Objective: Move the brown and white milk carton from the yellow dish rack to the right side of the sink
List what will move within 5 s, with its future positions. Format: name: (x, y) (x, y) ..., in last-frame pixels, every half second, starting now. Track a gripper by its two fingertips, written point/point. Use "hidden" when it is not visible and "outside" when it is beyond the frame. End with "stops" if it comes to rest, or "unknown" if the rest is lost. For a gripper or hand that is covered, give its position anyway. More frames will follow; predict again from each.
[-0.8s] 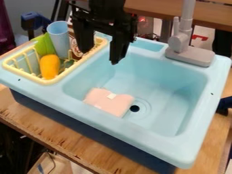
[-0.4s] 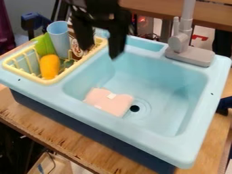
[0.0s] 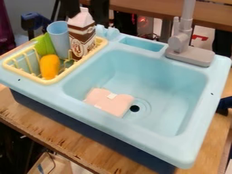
brown and white milk carton: (82, 35) (82, 35) (82, 35) (82, 35) (82, 34) (81, 28) (95, 31) (114, 37) (132, 43) (157, 62) (175, 79)
black robot gripper: (72, 17)/(100, 25) (66, 7)/(93, 15) (62, 3)/(87, 10) (61, 5)/(86, 13) (66, 13)/(89, 20) (68, 8)/(88, 15) (80, 11)/(103, 18) (97, 18)/(123, 24) (113, 24)/(143, 31) (140, 45)/(171, 52) (161, 64)/(192, 72)

